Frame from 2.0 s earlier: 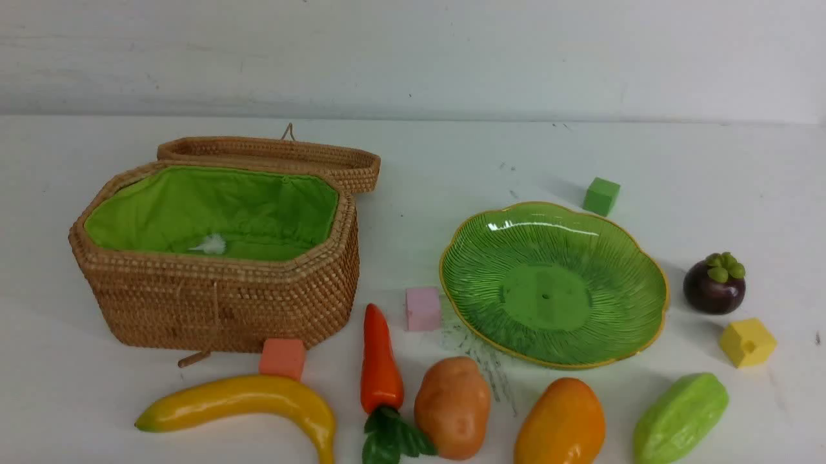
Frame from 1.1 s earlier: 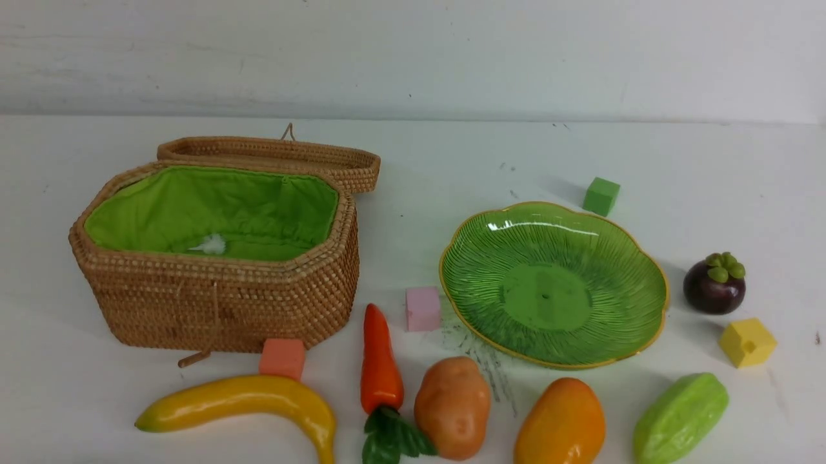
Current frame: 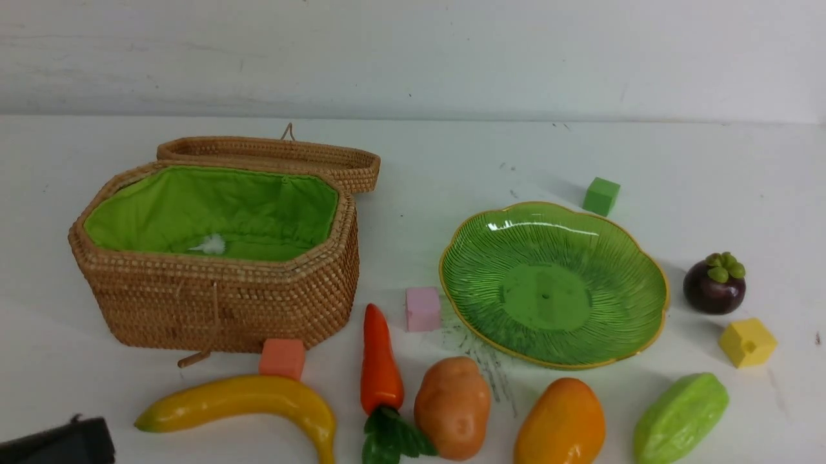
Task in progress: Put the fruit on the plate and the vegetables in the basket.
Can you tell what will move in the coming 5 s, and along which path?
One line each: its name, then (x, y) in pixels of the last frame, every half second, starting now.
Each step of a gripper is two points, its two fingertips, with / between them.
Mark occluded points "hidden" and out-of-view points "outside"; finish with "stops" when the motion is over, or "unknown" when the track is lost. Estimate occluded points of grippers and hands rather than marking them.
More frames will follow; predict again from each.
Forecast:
yellow banana: (245, 403) (245, 403) (245, 403) (245, 403) (245, 403) (243, 408) (250, 422) (263, 423) (282, 388) (478, 257) (548, 249)
robot's left gripper: (94, 437)/(94, 437) (173, 448)/(173, 448) outside (204, 431)/(204, 431) (212, 382)/(231, 443) (245, 377)/(262, 432) (246, 398)/(260, 446) (253, 422)/(264, 452) (253, 389)/(274, 419) (489, 236)/(517, 250) (526, 239)/(549, 256)

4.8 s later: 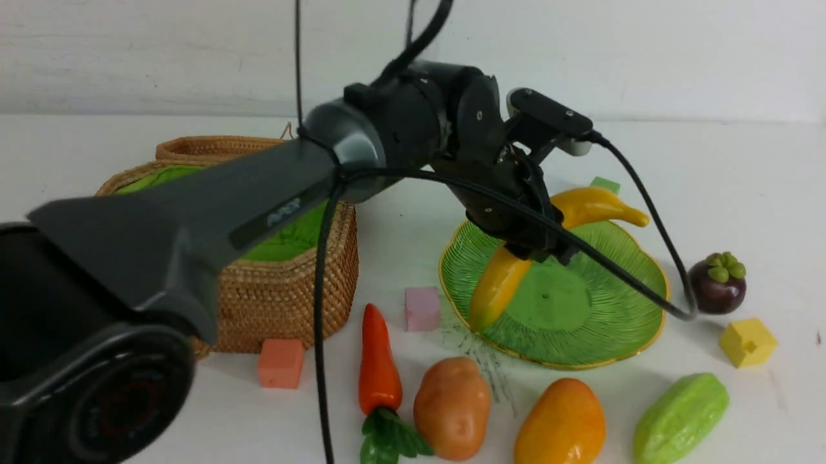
yellow banana: (539, 237) (558, 262) (528, 261) (520, 265) (528, 284) (536, 292) (542, 289) stops
orange carrot with green leaves: (382, 389) (382, 389) (382, 389) (382, 389) (382, 389) (382, 389) (379, 390) (370, 394) (335, 321) (199, 216) (172, 182)
robot's left gripper: (526, 236)/(550, 252) (527, 221)/(564, 246) (521, 205)/(533, 211) (440, 130)/(440, 130) (362, 403)/(367, 405) (354, 374)/(414, 384) (349, 374)/(404, 384) (359, 386)/(398, 394) (380, 352)/(423, 374) (176, 175)/(195, 219) (177, 170)/(187, 211)

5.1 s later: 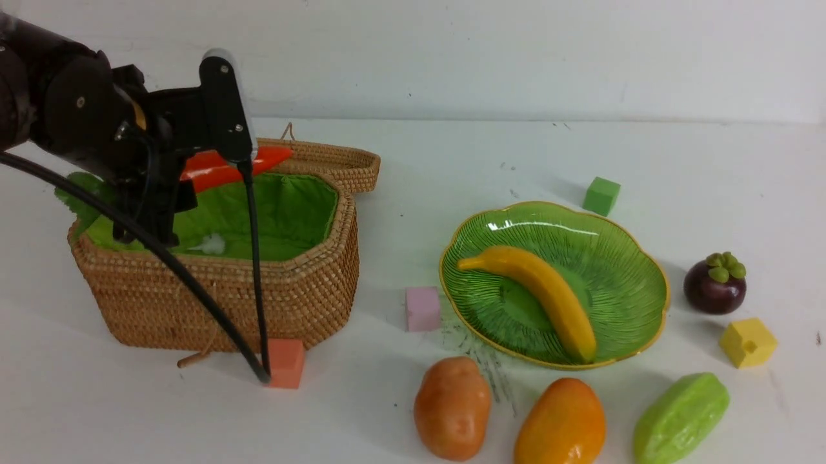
orange carrot with green leaves: (174, 178) (216, 255) stops
brown potato: (453, 407) (453, 407) (453, 407) (453, 407) (451, 407) (440, 404) (410, 384) (291, 270) (173, 156) (166, 187) (174, 209)
robot's left gripper: (179, 163)/(189, 204) (178, 157)/(196, 212) (350, 312)/(350, 312) (430, 398)/(495, 421) (424, 368)/(492, 397) (422, 381)/(483, 409) (408, 385)/(469, 415) (352, 236)/(420, 281) (164, 113)/(224, 161) (144, 135)/(206, 185) (154, 131)/(217, 163)

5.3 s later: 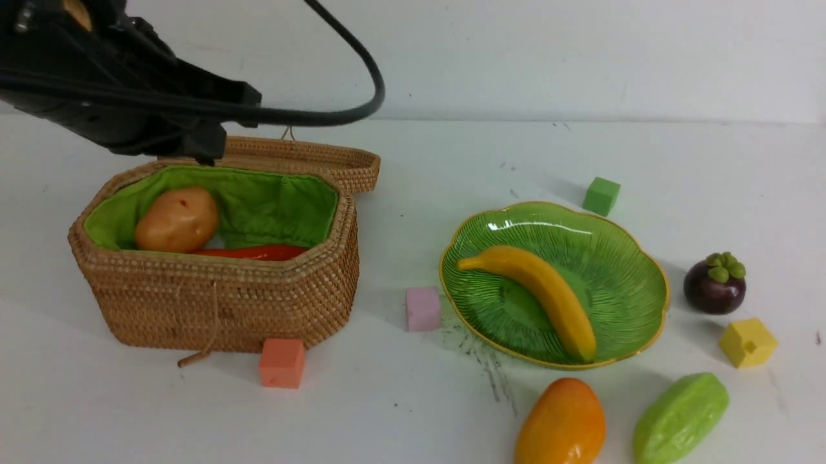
orange mango: (560, 427) (560, 427) (560, 427) (560, 427) (563, 426) (564, 425) (575, 425) (588, 362) (600, 283) (606, 297) (615, 296)
robot's left gripper: (216, 146)/(218, 146) (184, 342)/(184, 342) (181, 369)/(181, 369) (201, 383)/(201, 383) (203, 397)/(203, 397) (203, 396)/(203, 396) (203, 396)/(203, 396) (198, 348)/(198, 348) (188, 293)/(188, 293) (191, 303)/(191, 304) (192, 313)/(193, 313)
robot's right gripper: outside (685, 392)/(711, 389) (585, 435)/(632, 433) (523, 418)/(599, 423) (526, 454)/(592, 457) (526, 460)/(584, 461) outside (552, 301)/(612, 299) (569, 276)/(618, 270) (581, 267)/(640, 261) (723, 399)/(747, 403)

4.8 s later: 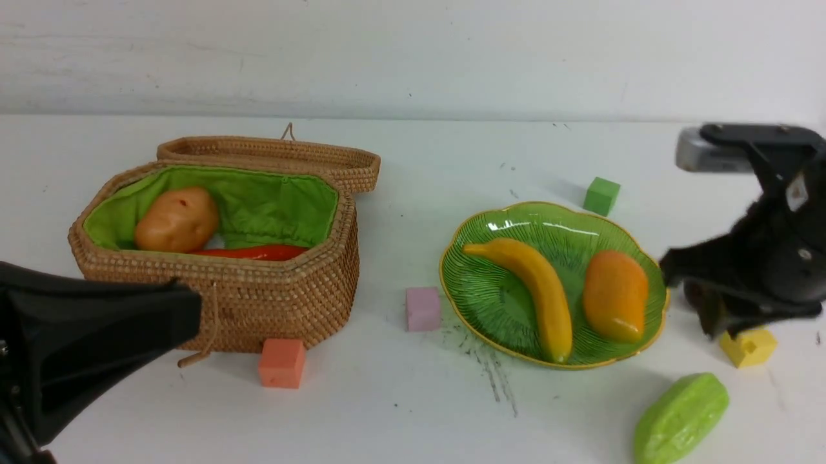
light green gourd: (680, 420) (680, 420) (674, 413) (692, 424) (635, 291) (312, 112) (243, 178) hidden hidden hidden hidden
robot's left gripper: (192, 309)/(192, 310) (196, 315)/(196, 315) (203, 357)/(204, 358) (204, 363)/(205, 365) (168, 294)/(170, 296) outside outside (91, 283)/(94, 283) (203, 320)/(206, 322) stops
robot's right gripper: (691, 308)/(717, 307) (646, 393)/(722, 415) (638, 428)/(690, 442) (647, 449)/(700, 455) (624, 298)/(679, 301) (261, 132)/(307, 116) (215, 181)/(275, 150) (401, 55)/(413, 48) (772, 195)/(779, 194) (704, 259)/(767, 282) (685, 261)/(743, 274)

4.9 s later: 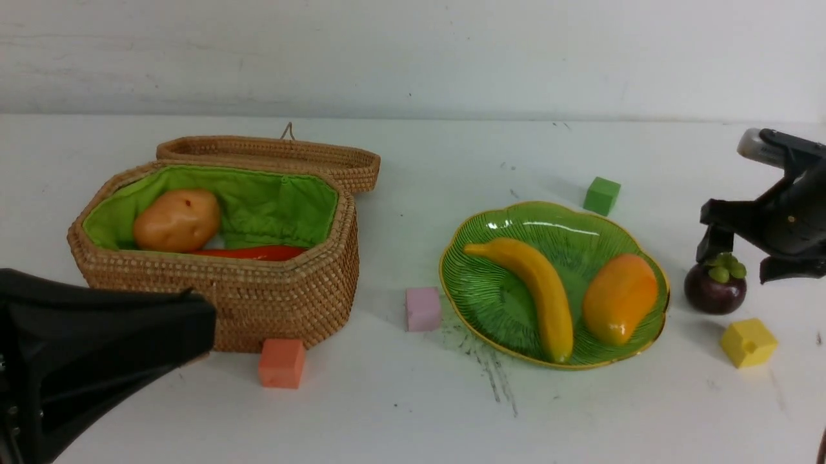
dark purple mangosteen: (715, 285) (712, 286) (711, 286) (652, 256) (598, 244) (577, 252) (581, 247) (574, 243) stops
robot's left gripper: (205, 321)/(208, 323) (208, 334)/(210, 336) (209, 337)/(212, 341) (200, 299)/(203, 302) (187, 272)/(191, 276) (186, 272)/(191, 277) (107, 244)/(107, 244) (33, 429)/(33, 429) outside outside outside
robot's right gripper: (696, 258)/(755, 274) (678, 278)/(735, 287) (676, 285)/(729, 292) (680, 195)/(738, 202) (560, 255)/(609, 251) (561, 224)/(617, 219) (765, 189)/(767, 189) outside outside outside outside

